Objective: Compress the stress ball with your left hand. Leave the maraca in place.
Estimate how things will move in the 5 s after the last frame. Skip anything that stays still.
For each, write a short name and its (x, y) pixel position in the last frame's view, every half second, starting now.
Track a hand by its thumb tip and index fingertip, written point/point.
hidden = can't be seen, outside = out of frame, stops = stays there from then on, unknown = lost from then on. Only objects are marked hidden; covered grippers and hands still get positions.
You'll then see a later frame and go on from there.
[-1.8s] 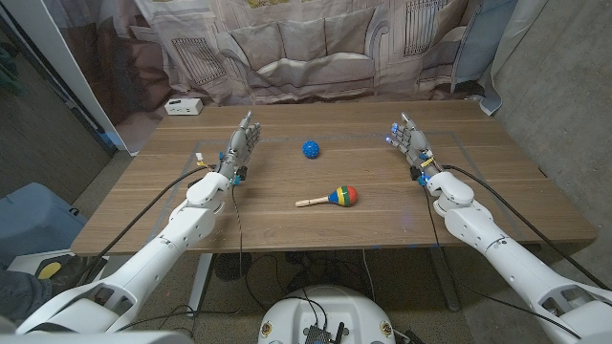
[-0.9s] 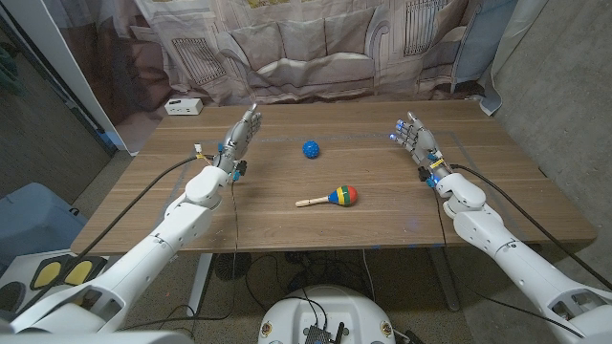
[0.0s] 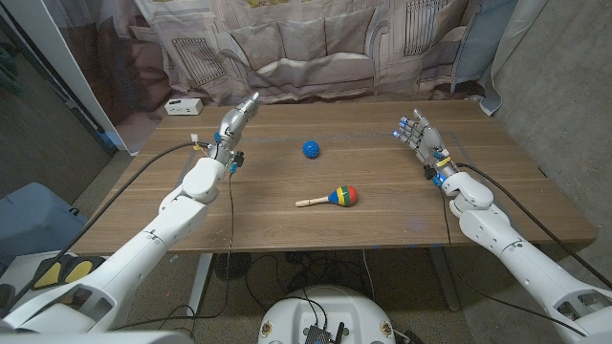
left robot hand: (257, 94)/(258, 102) (261, 90)/(260, 97) (271, 88)/(265, 89) (280, 90)/(270, 86) (288, 92)/(276, 84) (297, 101)/(284, 87) (299, 109)/(288, 91) (296, 115)/(289, 92) (297, 119)/(292, 93) (299, 124)/(296, 96) (301, 128)/(301, 100)
right robot hand: (415, 110)/(403, 118) (418, 111)/(406, 119) (423, 110)/(410, 118) (425, 111)/(413, 119) (428, 112)/(416, 119) (433, 113)/(419, 119) (433, 115)/(419, 121) (431, 117)/(417, 123) stops

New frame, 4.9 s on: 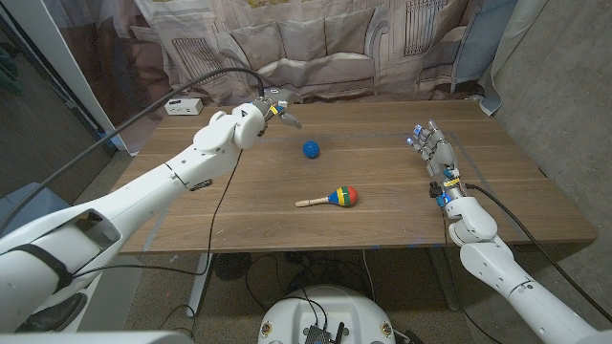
left robot hand: (300, 127)/(299, 98) (305, 133)/(305, 107) (309, 138)/(311, 116) (311, 142)/(314, 121) (312, 146)/(316, 124) (313, 150)/(317, 129) (314, 155)/(319, 134) (314, 156)/(320, 137) (314, 157)/(322, 139) stops

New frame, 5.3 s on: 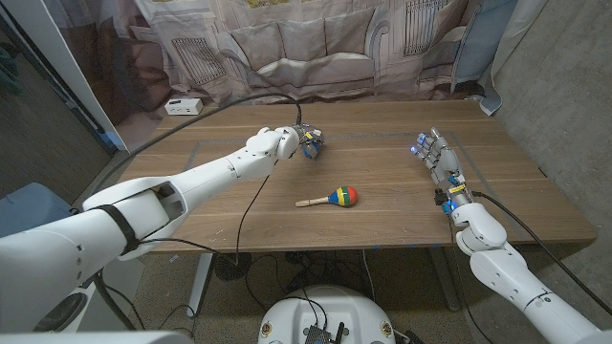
blue spiky stress ball: (311, 150) (313, 150) (313, 148) (312, 144) (311, 136) (310, 133) (309, 131) (309, 133) stops
left robot hand: (315, 159)/(322, 143) (315, 159)/(324, 145) (313, 157)/(323, 143) (312, 152)/(323, 139) (310, 145)/(322, 133) (309, 141)/(321, 130) (309, 140)/(321, 130) (310, 142)/(321, 134) (311, 144)/(322, 138) stops

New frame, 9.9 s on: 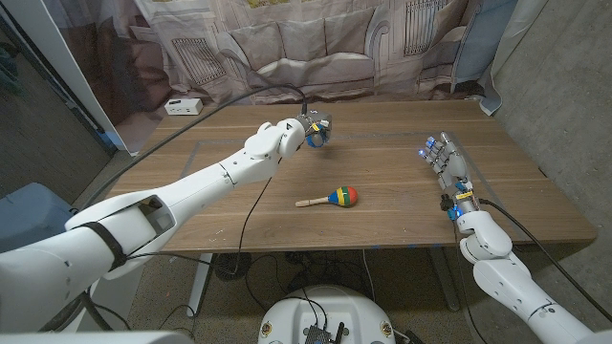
blue spiky stress ball: (316, 140) (316, 139) (317, 138) (318, 138) (317, 136) (317, 136) (318, 137) (319, 140) (320, 143) (322, 147) (323, 149)
left robot hand: (319, 146)/(328, 140) (319, 146)/(328, 139) (319, 146)/(329, 138) (319, 146)/(329, 137) (319, 145)/(327, 135) (320, 145)/(328, 135) (321, 147)/(328, 135) (322, 149)/(329, 138) (324, 152)/(330, 141) (326, 155)/(332, 145) (327, 157)/(333, 148)

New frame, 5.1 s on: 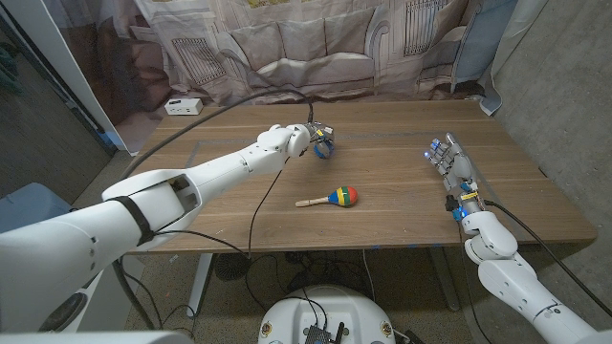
left robot hand: (327, 158)/(333, 148) (328, 159)/(334, 148) (329, 158)/(333, 146) (330, 158)/(333, 142) (333, 158)/(335, 135) (334, 155)/(334, 128) (333, 149)/(330, 121) (330, 141)/(323, 114) (325, 131)/(317, 108) (323, 126)/(312, 106) (320, 123)/(308, 107)
right robot hand: (448, 134)/(435, 140) (448, 135)/(435, 141) (448, 135)/(435, 141) (447, 135)/(434, 141) (445, 134)/(432, 141) (442, 133)/(430, 140) (440, 131)/(427, 138) (439, 129)/(425, 136) stops

